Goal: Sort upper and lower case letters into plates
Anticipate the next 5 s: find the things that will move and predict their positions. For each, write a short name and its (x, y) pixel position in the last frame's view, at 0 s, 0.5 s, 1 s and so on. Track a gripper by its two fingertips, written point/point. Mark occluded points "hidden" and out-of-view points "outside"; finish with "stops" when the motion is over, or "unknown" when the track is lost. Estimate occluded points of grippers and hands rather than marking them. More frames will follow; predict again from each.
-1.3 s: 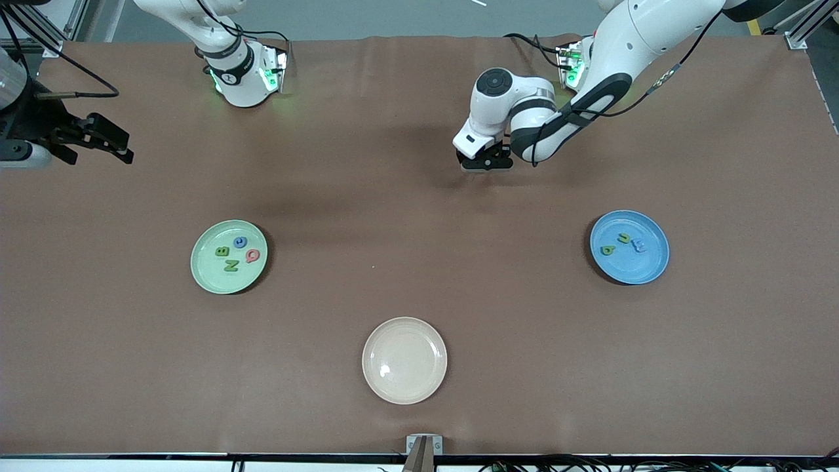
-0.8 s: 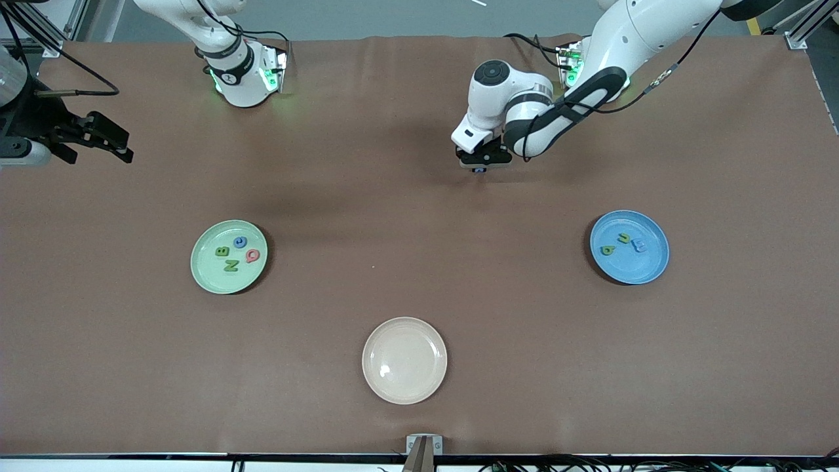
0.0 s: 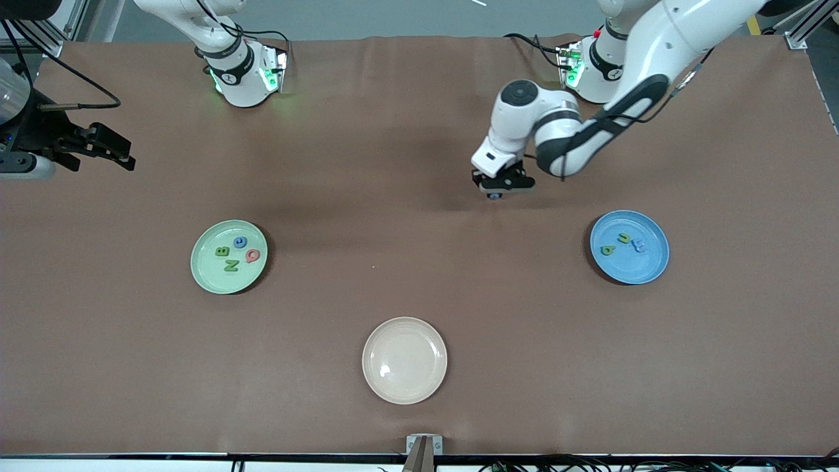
small blue letter x: (494, 195) (553, 226) hidden hidden hidden hidden (631, 267) stops
robot's left gripper: (488, 194)/(498, 194) (549, 232)/(559, 233) (605, 249)/(615, 252) (626, 258)/(637, 262) (628, 265)/(638, 268) (618, 257)/(651, 267) (640, 243)/(681, 250) (695, 222)/(741, 229) (764, 194)/(813, 199) (751, 183)/(806, 182) (757, 184)/(814, 184)

